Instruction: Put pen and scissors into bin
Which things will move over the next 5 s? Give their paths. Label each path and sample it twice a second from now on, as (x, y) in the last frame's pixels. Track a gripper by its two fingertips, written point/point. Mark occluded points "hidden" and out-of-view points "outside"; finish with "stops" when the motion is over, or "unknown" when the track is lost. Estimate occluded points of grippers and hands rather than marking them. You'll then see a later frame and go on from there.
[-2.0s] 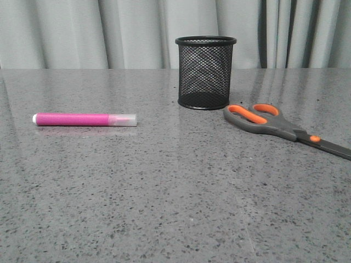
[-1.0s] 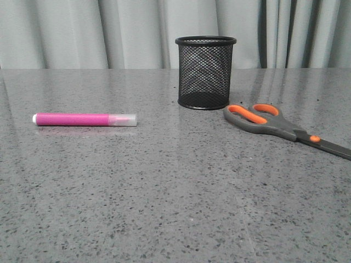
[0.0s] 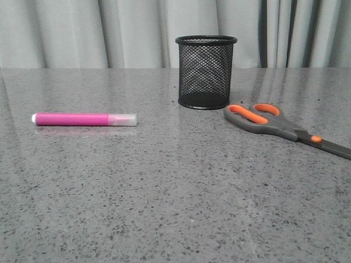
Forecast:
pink pen: (84, 119) (84, 119) (84, 119) (84, 119) (84, 119) (84, 119) (84, 119) (84, 118) (88, 101) hidden hidden
robot's left gripper: outside outside outside outside (31, 62)/(43, 72) (91, 91)/(87, 105) (97, 112)/(91, 126) (92, 121)/(90, 125) (99, 101)/(98, 104) outside (229, 16)/(233, 15)

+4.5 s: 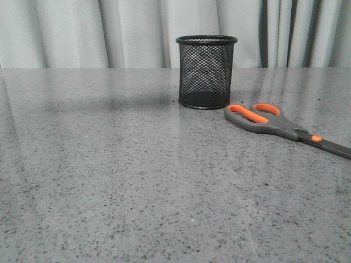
robot's left gripper: outside (229, 16)/(233, 15) (223, 26)/(233, 26) outside outside outside stops
robot's right gripper: outside outside outside outside outside outside (320, 71)/(338, 75) (308, 123)/(324, 116) (299, 142)/(316, 131) (293, 143)/(310, 132) (294, 143)/(310, 133)

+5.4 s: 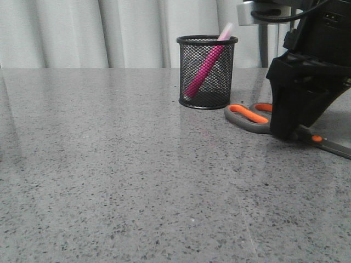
grey and orange scissors: (288, 129) (288, 129) (288, 116) (289, 103) (283, 86) (253, 54) (224, 23) (207, 10) (209, 23) (200, 36) (195, 44)
robot's right gripper: (295, 145)/(312, 134) (296, 146)/(313, 135) (296, 150)/(313, 139) (297, 150)/(305, 144) (295, 52)/(304, 49) outside outside (213, 15)/(226, 15) (215, 29)/(227, 28) (211, 28)/(231, 28) outside

